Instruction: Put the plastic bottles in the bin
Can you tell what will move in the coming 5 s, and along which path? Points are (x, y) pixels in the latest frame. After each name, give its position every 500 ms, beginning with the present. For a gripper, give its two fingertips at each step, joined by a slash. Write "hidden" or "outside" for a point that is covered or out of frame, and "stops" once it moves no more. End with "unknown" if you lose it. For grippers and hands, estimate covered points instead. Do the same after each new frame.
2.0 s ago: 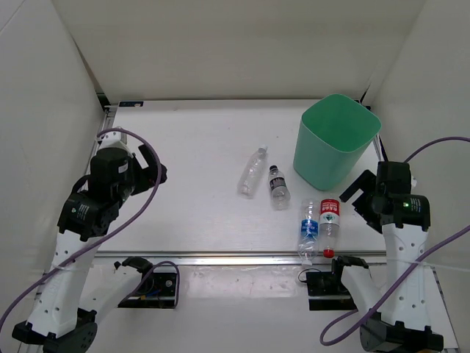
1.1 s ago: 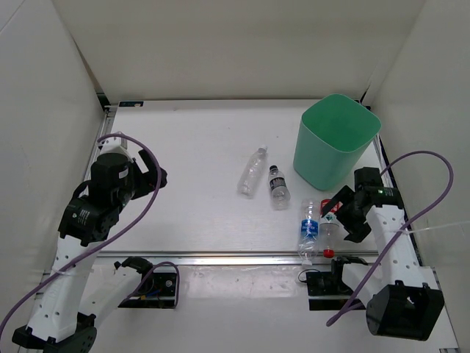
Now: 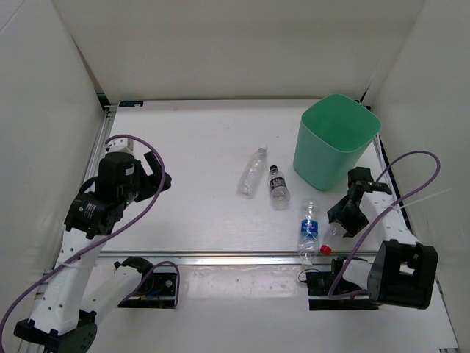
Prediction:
red-label plastic bottle: (338, 226) (349, 208) (375, 151) (355, 115) hidden hidden hidden hidden hidden hidden hidden
blue-label plastic bottle: (309, 232) (309, 232) (309, 232) (309, 232) (309, 232) (309, 232) (310, 233) (321, 219) (366, 141) (340, 111) (329, 144)
robot's left gripper: (143, 187)/(169, 176) (145, 188)/(171, 177) (147, 188)/(173, 178) (154, 180)/(179, 174) (201, 160)/(224, 157) (216, 156)/(240, 157) (195, 169)/(218, 169) (187, 179)/(211, 178) (182, 182)/(207, 180) (182, 183)/(206, 180) (178, 183)/(203, 180)
robot's right gripper: (332, 223)/(344, 235) (342, 207)/(354, 222) (380, 132)/(393, 148) (343, 100)/(367, 115) (335, 108)/(361, 123) (308, 181)/(332, 192) (300, 224)/(322, 239) (304, 231)/(316, 241) (339, 155)/(352, 166) (336, 98)/(359, 108) (336, 107)/(365, 119)

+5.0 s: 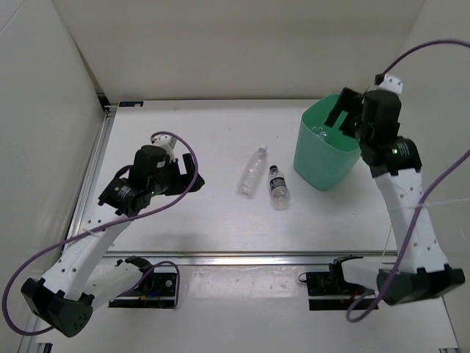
small black-label plastic bottle: (278, 188) (278, 188) (278, 188) (277, 188) (304, 150) (345, 111) (343, 144) stops
clear unlabelled plastic bottle: (253, 172) (253, 172) (253, 172) (253, 172) (253, 172) (253, 172) (251, 170) (247, 158) (254, 131) (313, 73) (334, 105)
robot's left gripper: (178, 183)/(203, 180) (178, 189)/(203, 186) (176, 196)/(201, 192) (173, 200)/(197, 195) (181, 200)/(204, 194) (214, 155)/(234, 147) (248, 163)/(269, 163) (247, 166)/(263, 167) (245, 130)/(257, 129) (310, 69)/(319, 68) (328, 107)/(344, 105)
robot's right gripper: (331, 113)/(360, 123) (270, 192)/(294, 189) (265, 187)/(288, 184) (270, 187)/(281, 186) (267, 126)/(282, 126) (333, 98)/(360, 110) (324, 105)/(349, 120) (322, 111)/(346, 126) (342, 114)/(369, 130) (369, 121)/(399, 135) (359, 143)/(389, 152)

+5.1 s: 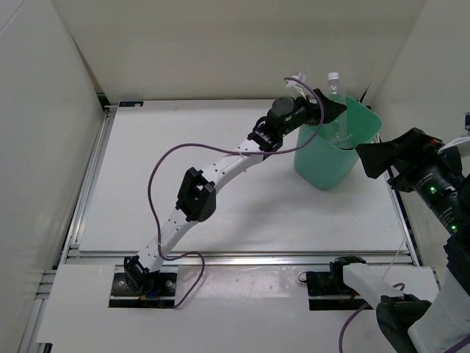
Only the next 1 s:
clear unlabelled plastic bottle: (336, 110) (337, 129) (337, 130)
robot's left gripper: (327, 107)/(344, 105) (292, 90)/(316, 92) (124, 163)/(143, 148)
robot's right gripper: (359, 144)/(388, 152) (351, 154)/(379, 169) (324, 157)/(347, 173)

